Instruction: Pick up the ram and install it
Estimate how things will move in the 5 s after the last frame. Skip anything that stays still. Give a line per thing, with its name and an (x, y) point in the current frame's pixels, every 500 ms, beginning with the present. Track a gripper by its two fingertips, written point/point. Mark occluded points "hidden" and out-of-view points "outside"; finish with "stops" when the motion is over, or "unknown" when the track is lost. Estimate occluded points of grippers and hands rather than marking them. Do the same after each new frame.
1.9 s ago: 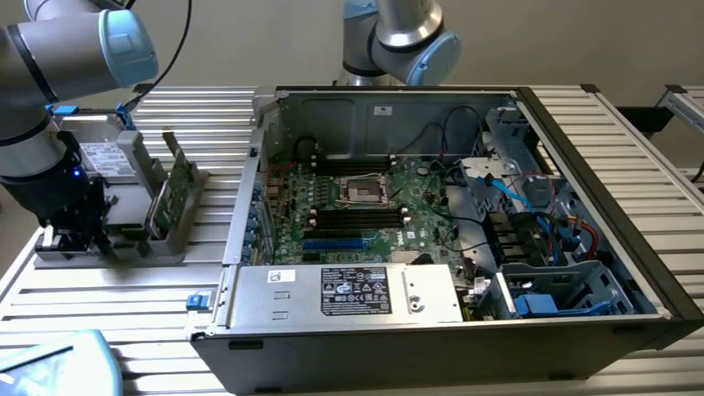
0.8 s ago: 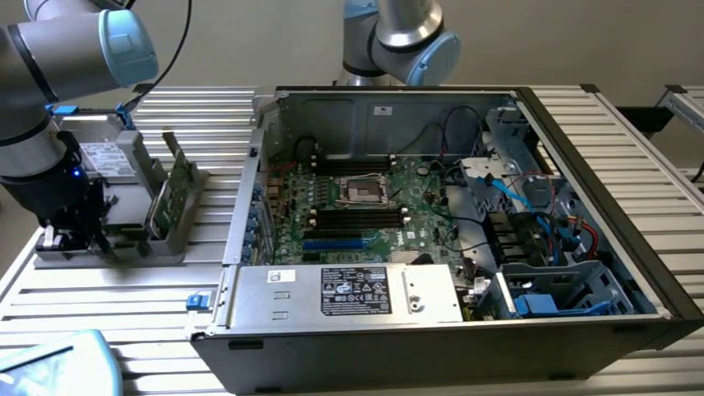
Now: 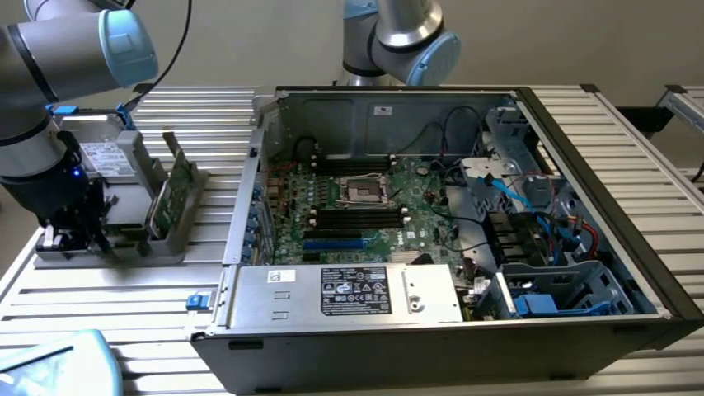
green RAM stick: (90, 247) (81, 239) (72, 231) (63, 223) (56, 215) (58, 205) (60, 196) (62, 187) (66, 178) (74, 171) (85, 165)
gripper: (100, 248)/(99, 250) (94, 241)/(93, 243) (88, 233)/(87, 235) (80, 224)/(78, 226) (72, 213)/(71, 215) (71, 204)/(70, 206) (74, 195)/(73, 197) (78, 186)/(77, 188) (82, 176)/(80, 179) (90, 168)/(89, 170) (101, 164)/(100, 166)

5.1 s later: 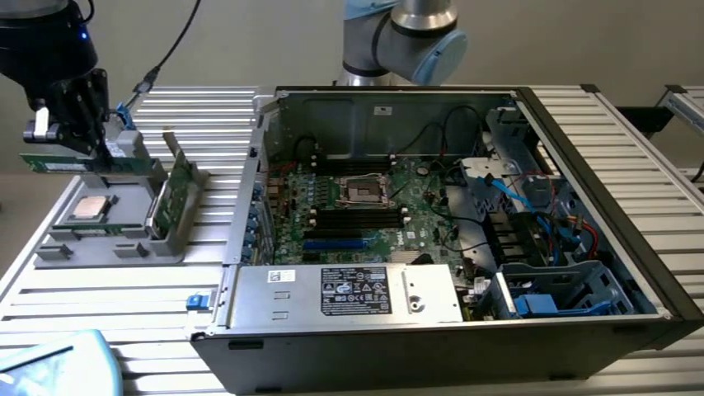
green RAM stick: (87, 164) (97, 161) (107, 157) (119, 153) (132, 147) (147, 145) (163, 142) (180, 139) (197, 136) (213, 133) (232, 131)
gripper: (103, 164)/(102, 166) (116, 162)/(115, 165) (128, 157)/(127, 159) (139, 150)/(138, 153) (152, 146)/(151, 148) (166, 143)/(165, 145) (182, 140)/(181, 142) (198, 137)/(198, 139) (215, 134)/(215, 136) (232, 131)/(232, 133) (250, 128)/(250, 130)

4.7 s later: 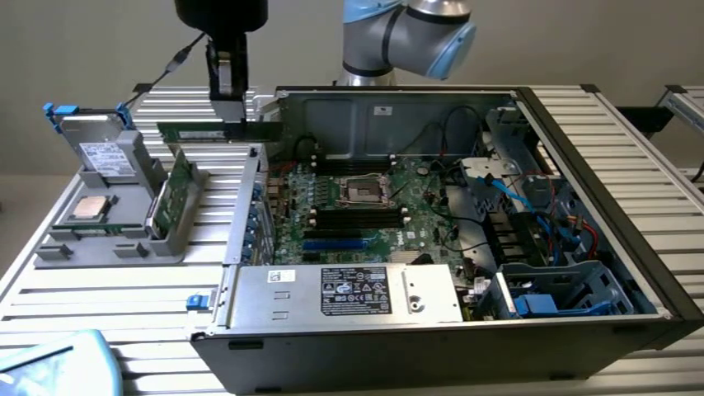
green RAM stick: (220, 132) (240, 131) (261, 130) (281, 129) (301, 129) (319, 129) (337, 129) (355, 129) (374, 129) (377, 133) (376, 139)
gripper: (239, 130)/(239, 132) (258, 128)/(258, 130) (278, 127)/(278, 129) (298, 127)/(298, 129) (318, 126)/(318, 128) (338, 126)/(338, 128) (357, 126)/(358, 128) (376, 125)/(377, 127) (389, 126)/(390, 128) (389, 130)/(390, 132) (388, 136)/(388, 138)

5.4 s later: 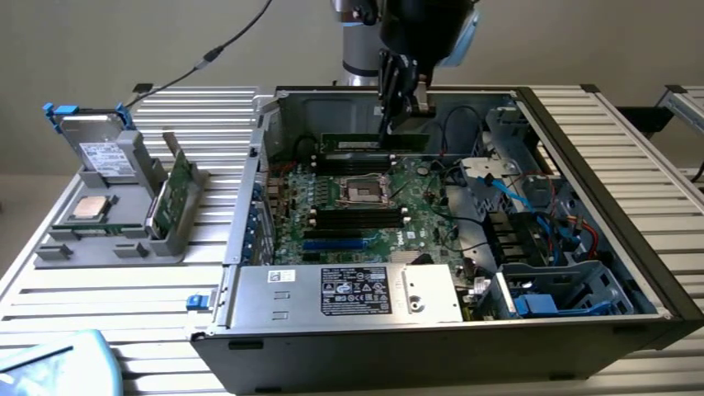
green RAM stick: (375, 143) (373, 146) (371, 150) (371, 152) (371, 151) (371, 151) (371, 151) (370, 152) (370, 156) (370, 162) (369, 167)
gripper: (386, 140)/(387, 142) (385, 145)/(386, 146) (384, 148)/(384, 150) (382, 150)/(383, 152) (382, 149)/(382, 150) (382, 149)/(382, 150) (382, 148)/(382, 150) (382, 150)/(382, 152) (380, 155)/(381, 157) (380, 160)/(380, 162) (379, 165)/(380, 167)

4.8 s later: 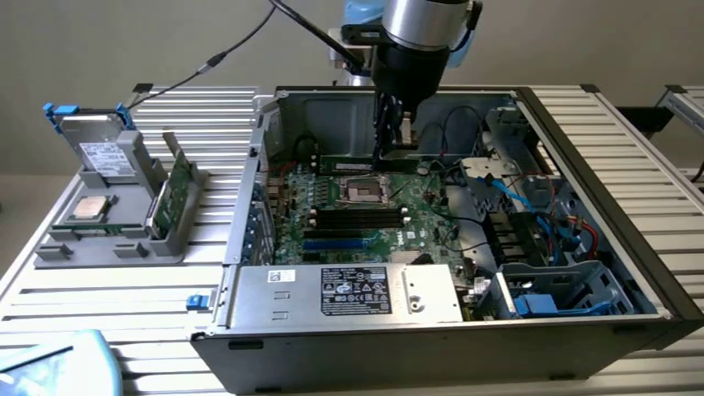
green RAM stick: (370, 165) (369, 169) (367, 173) (365, 176) (363, 180) (362, 185) (361, 189) (361, 194) (360, 198) (360, 202) (359, 207)
gripper: (379, 163)/(380, 165) (379, 168)/(380, 169) (378, 171)/(379, 173) (375, 174)/(375, 176) (372, 178)/(372, 179) (372, 182)/(372, 184) (371, 186)/(372, 188) (370, 190)/(371, 192) (370, 194)/(370, 196) (370, 199)/(370, 200) (370, 203)/(370, 205)

